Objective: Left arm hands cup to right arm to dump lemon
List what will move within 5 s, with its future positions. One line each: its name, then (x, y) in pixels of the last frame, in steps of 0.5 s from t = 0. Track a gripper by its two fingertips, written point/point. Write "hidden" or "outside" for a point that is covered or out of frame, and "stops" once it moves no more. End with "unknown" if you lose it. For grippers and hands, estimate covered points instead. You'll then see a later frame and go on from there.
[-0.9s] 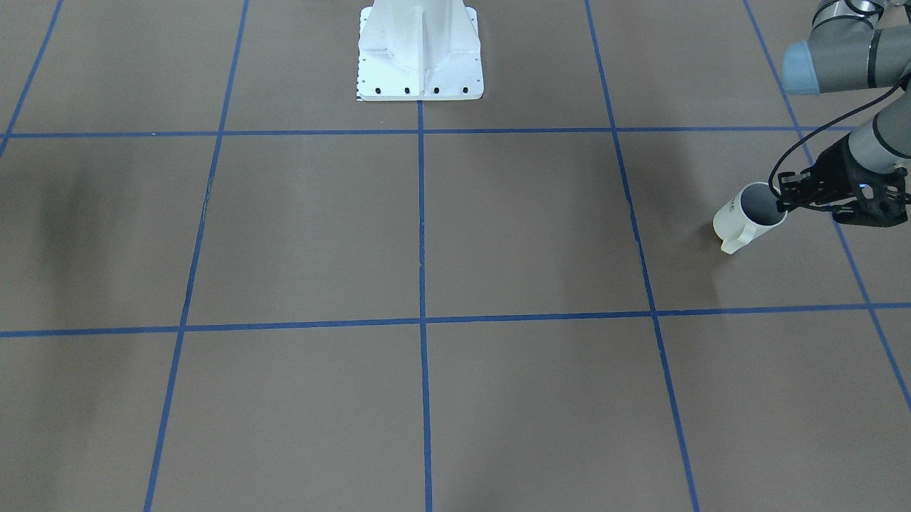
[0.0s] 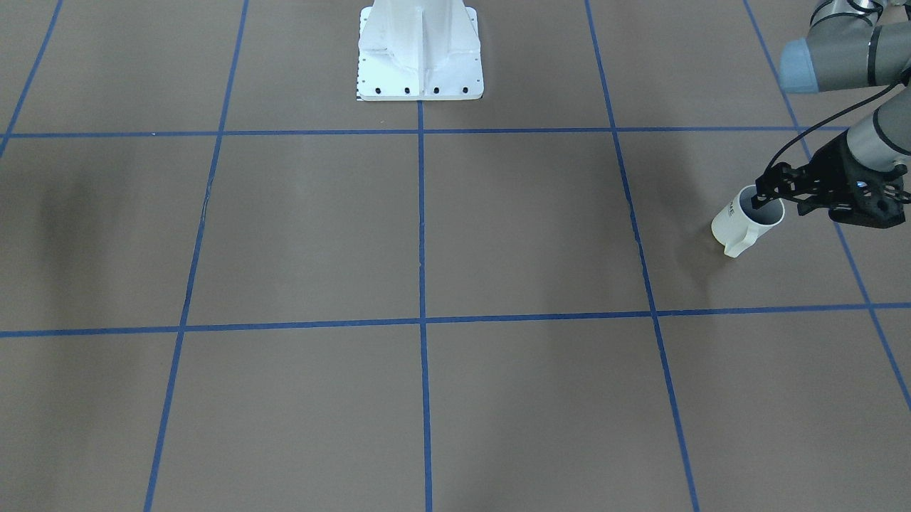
robot's left gripper: (793, 212)/(757, 207) (896, 216)/(842, 210) outside/(900, 212) outside/(910, 213) outside/(910, 216) outside/(907, 201) outside/(899, 194) outside/(895, 188) outside/(892, 180) outside/(889, 176) outside/(899, 183)

